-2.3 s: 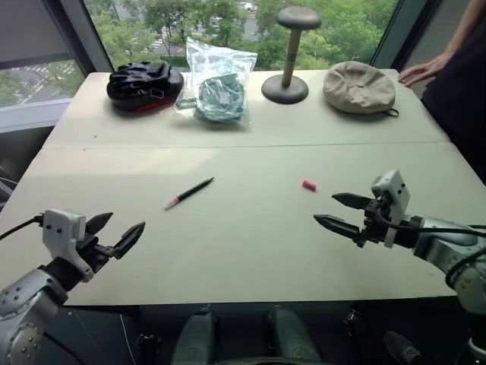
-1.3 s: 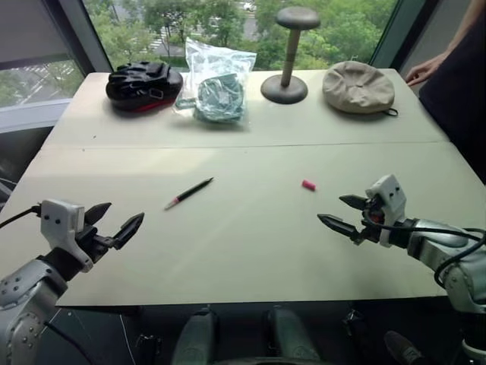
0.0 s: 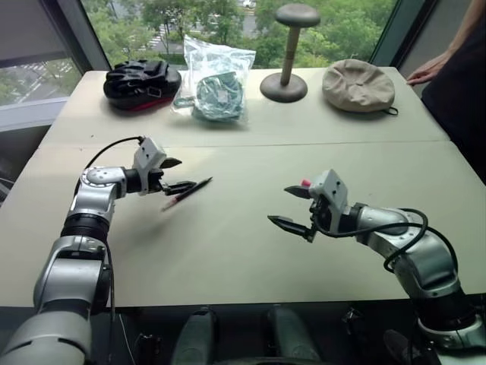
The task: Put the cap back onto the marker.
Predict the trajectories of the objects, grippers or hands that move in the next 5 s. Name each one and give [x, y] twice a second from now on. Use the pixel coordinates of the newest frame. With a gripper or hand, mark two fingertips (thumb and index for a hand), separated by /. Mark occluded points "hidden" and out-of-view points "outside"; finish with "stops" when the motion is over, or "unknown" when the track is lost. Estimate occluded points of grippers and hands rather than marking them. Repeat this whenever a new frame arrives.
black marker: [190, 193] [190, 193] [190, 193] [188, 192] [182, 189] [177, 186] [184, 185] [186, 189] [182, 184] [210, 177] [223, 177]
pink marker cap: [309, 185] [309, 185] [309, 185] [309, 185] [309, 185] [309, 185] [309, 185] [304, 186] [300, 182] [279, 181] [270, 182]
left gripper: [182, 162]/[197, 183] [193, 169]/[206, 190] [196, 172]/[210, 192] [196, 173]/[209, 191] [196, 178]/[203, 188] [195, 182]/[197, 186] [202, 182]/[205, 188] [204, 186]/[206, 191] [202, 181]/[204, 187] [229, 175]/[231, 181] [242, 176]/[243, 182]
right gripper: [283, 189]/[267, 216] [285, 187]/[267, 213] [285, 185]/[267, 211] [293, 182]/[273, 206] [308, 174]/[288, 197] [324, 167]/[304, 188] [315, 172]/[297, 190] [306, 182]/[299, 190] [301, 179]/[298, 185] [280, 178]/[277, 185] [271, 179]/[268, 187]
human hand: [412, 73]/[406, 80] [413, 76]/[406, 83] [413, 78]/[406, 86] [413, 79]/[406, 86] [412, 78]/[405, 85] [411, 77]/[404, 84] [420, 74]/[415, 84] outside outside outside outside

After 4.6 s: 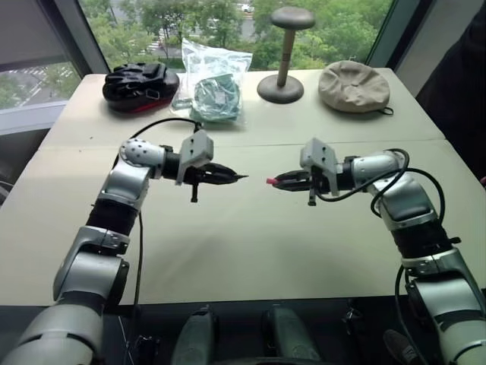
black marker: [217, 176] [224, 178] [228, 179] [226, 181] [230, 182] [230, 180] [226, 179] stops
pink marker cap: [274, 181] [269, 182] [267, 184] [266, 183] [266, 184] [262, 182] [254, 180] stops
left gripper: [236, 174]/[238, 180] [243, 177]/[245, 183] [248, 178]/[249, 185] [246, 181]/[247, 187] [249, 182]/[250, 188] [249, 179]/[250, 185] [247, 178]/[247, 183] stops
right gripper: [275, 178]/[272, 186] [271, 179]/[268, 187] [268, 181]/[265, 188] [267, 180]/[264, 188] [268, 181]/[265, 189] [263, 179]/[261, 186] [255, 177]/[254, 184] [255, 176]/[253, 183] [257, 175]/[256, 182] [257, 172]/[256, 178] [255, 173]/[253, 181]

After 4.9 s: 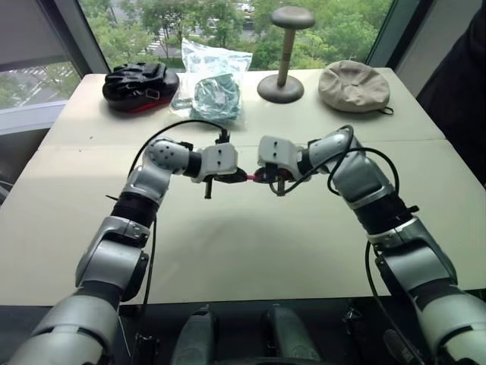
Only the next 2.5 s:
black marker: [226, 177] [227, 179] [223, 174] [205, 171] [172, 187] [159, 194]
pink marker cap: [254, 177] [254, 179] [248, 169] [226, 159] [184, 170] [168, 174]
left gripper: [248, 176]/[247, 180] [248, 177]/[248, 182] [242, 169]/[243, 174] [219, 162]/[221, 166] [179, 175]/[184, 177] [163, 180]/[169, 182]
right gripper: [255, 173]/[253, 180] [254, 173]/[251, 182] [269, 141]/[262, 159] [290, 134]/[279, 152] [306, 149]/[293, 164] [313, 154]/[299, 167]

